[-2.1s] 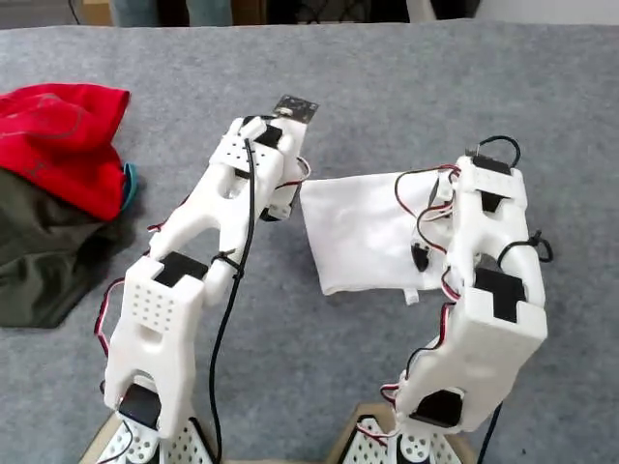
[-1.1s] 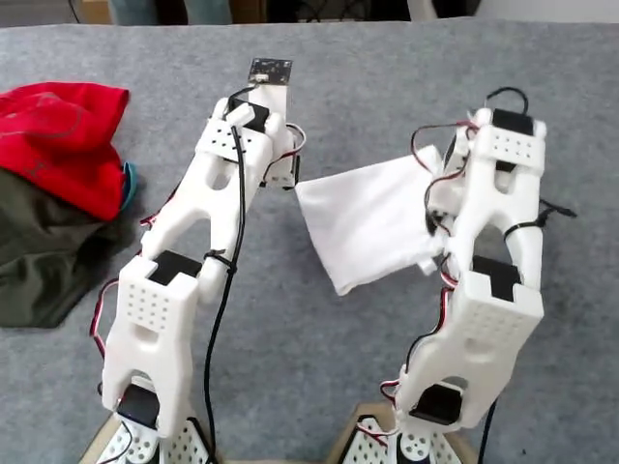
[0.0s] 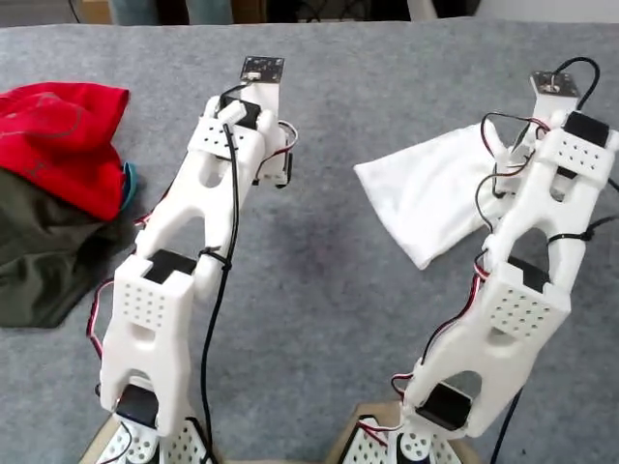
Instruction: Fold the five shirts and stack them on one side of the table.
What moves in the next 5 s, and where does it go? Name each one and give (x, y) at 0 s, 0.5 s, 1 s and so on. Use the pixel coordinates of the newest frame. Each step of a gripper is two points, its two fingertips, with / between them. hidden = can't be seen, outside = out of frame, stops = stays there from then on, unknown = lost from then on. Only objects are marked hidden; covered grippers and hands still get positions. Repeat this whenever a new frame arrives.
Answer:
red printed T-shirt: (64, 143) (64, 143) (64, 143) (64, 143) (88, 146) (196, 187) (219, 222) (238, 248) (250, 259) (262, 269) (283, 306)
left gripper: (255, 184)/(281, 187) (157, 170)/(184, 165) (12, 147)/(40, 130) (32, 154)/(41, 150) (79, 124)/(88, 121) (207, 168)/(221, 168) (180, 275)/(215, 270) (150, 334)/(195, 327) (112, 325)/(156, 314) (75, 315)/(117, 301) (68, 303)/(109, 290)
right gripper: (497, 196)/(509, 193) (503, 196)/(530, 193) (496, 186)/(551, 188) (498, 185)/(555, 186) (498, 185)/(555, 186) (482, 184)/(537, 183) (403, 178)/(447, 170) (356, 184)/(389, 173) (355, 208)/(376, 199) (354, 231)/(364, 225) (383, 306)/(392, 299)

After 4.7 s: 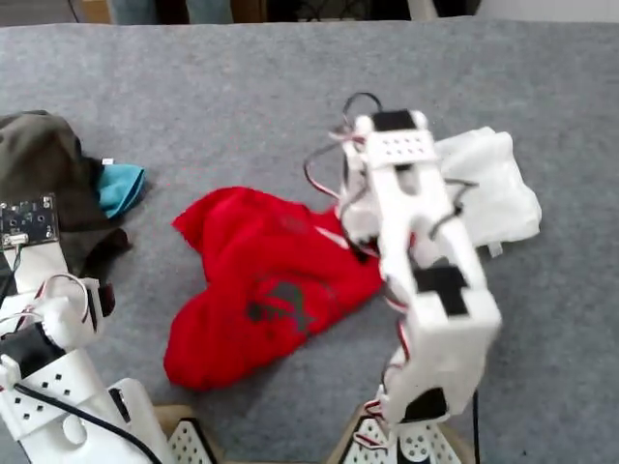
red printed T-shirt: (271, 282) (290, 315) (302, 317) (302, 317) (302, 317) (302, 317) (302, 317) (302, 316) (302, 310) (312, 276) (355, 260)
left gripper: (68, 313)/(109, 299) (67, 298)/(107, 286) (64, 294)/(100, 281) (64, 294)/(100, 281) (64, 294)/(100, 281) (64, 294)/(100, 281) (64, 294)/(100, 281) (64, 294)/(100, 281) (68, 297)/(104, 287) (82, 297)/(119, 288) (120, 264)/(161, 260)
right gripper: (364, 259)/(371, 252) (392, 316)/(405, 308) (384, 286)/(413, 270) (308, 246)/(334, 229) (247, 217)/(268, 198) (245, 232)/(257, 207) (241, 232)/(248, 211) (236, 222)/(240, 210) (239, 201)/(242, 193) (311, 138)/(316, 131) (463, 139)/(470, 132)

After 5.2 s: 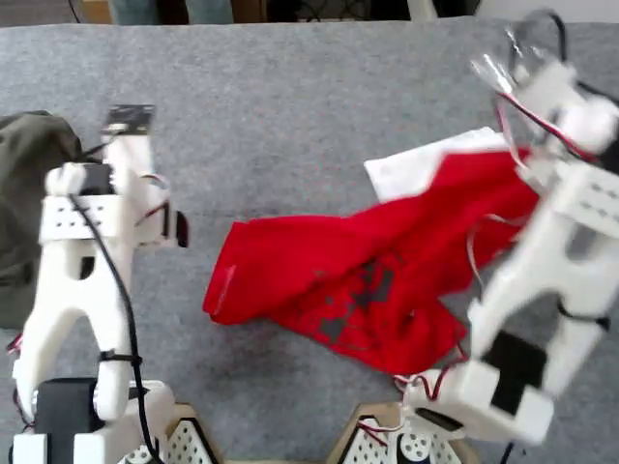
red printed T-shirt: (379, 263) (369, 290) (358, 294) (350, 292) (350, 294) (339, 267) (332, 245) (338, 242) (338, 247) (311, 283) (309, 289)
left gripper: (141, 244)/(184, 242) (213, 241)/(247, 244) (265, 242)/(292, 244) (237, 190)/(249, 193) (258, 230)/(294, 233) (245, 166)/(267, 166) (226, 123)/(237, 121) (181, 166)/(193, 163) (151, 208)/(164, 204) (180, 241)/(191, 241) (181, 254)/(199, 252)
right gripper: (533, 162)/(542, 156) (527, 271)/(536, 265) (484, 330)/(492, 324) (461, 301)/(470, 295) (459, 300)/(468, 294) (460, 272)/(469, 266) (466, 237)/(476, 232) (493, 177)/(510, 175) (499, 146)/(519, 145) (419, 229)/(428, 224) (409, 252)/(418, 247)

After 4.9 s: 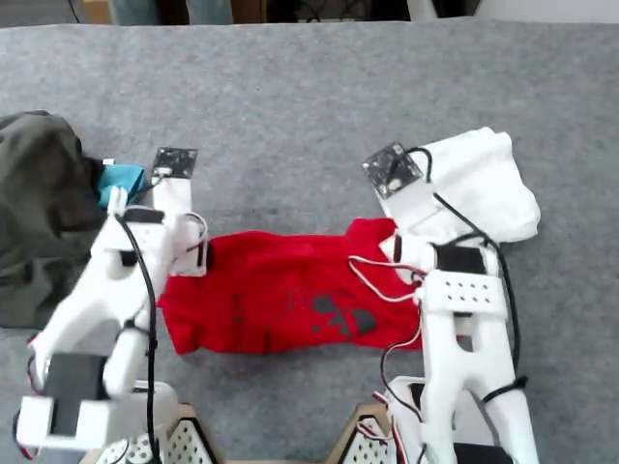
red printed T-shirt: (309, 289) (308, 287) (308, 287) (304, 282) (300, 277) (300, 273) stops
left gripper: (194, 263)/(206, 263) (126, 218)/(169, 209) (161, 229)/(204, 211) (172, 217)/(200, 204) (182, 204)/(197, 198) (168, 203)/(198, 193) (159, 206)/(198, 191) (159, 206)/(183, 199) (162, 206)/(183, 202) (168, 207)/(184, 204) (173, 208)/(185, 207)
right gripper: (407, 253)/(417, 248) (415, 247)/(425, 243) (406, 264)/(416, 259) (406, 264)/(416, 259) (406, 264)/(416, 259) (422, 252)/(432, 248) (426, 244)/(437, 241) (421, 245)/(431, 242) stops

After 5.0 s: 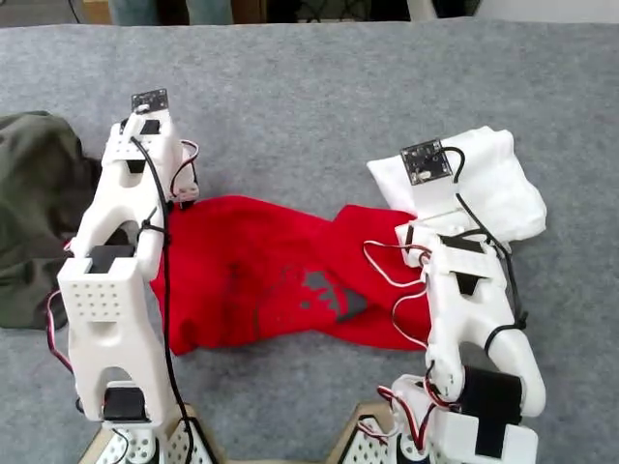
red printed T-shirt: (299, 272) (301, 258) (297, 173) (293, 147) (291, 160) (288, 174) (287, 170) (295, 191) (304, 236) (306, 242) (308, 244)
left gripper: (173, 208)/(185, 207) (157, 188)/(168, 187) (60, 84)/(76, 84) (33, 51)/(49, 51) (52, 66)/(67, 66) (71, 80)/(84, 80) (90, 55)/(101, 55) (120, 134)/(132, 134) (153, 219)/(164, 219) (158, 284)/(169, 284) (157, 304)/(169, 304)
right gripper: (421, 245)/(431, 242) (438, 196)/(450, 193) (493, 56)/(520, 55) (490, 0)/(519, 0) (449, 0)/(472, 0) (408, 0)/(425, 0) outside (407, 17)/(419, 13) (410, 126)/(420, 120) (422, 232)/(432, 226) (428, 295)/(438, 290)

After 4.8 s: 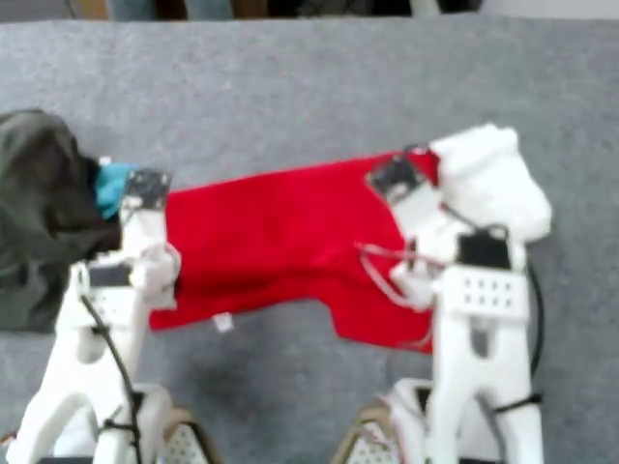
left gripper: (158, 298)/(169, 298) (157, 313)/(168, 313) (157, 320)/(169, 320) (138, 309)/(163, 309) (148, 296)/(174, 297) (167, 284)/(189, 285) (163, 274)/(185, 274) (156, 266)/(177, 265) stops
right gripper: (421, 291)/(430, 285) (439, 302)/(449, 296) (441, 310)/(454, 303) (443, 301)/(467, 290) (413, 313)/(439, 299) (374, 332)/(400, 314) (369, 330)/(393, 313) (372, 327)/(390, 313) (368, 332)/(384, 321) (352, 326)/(378, 308) (346, 333)/(374, 315)

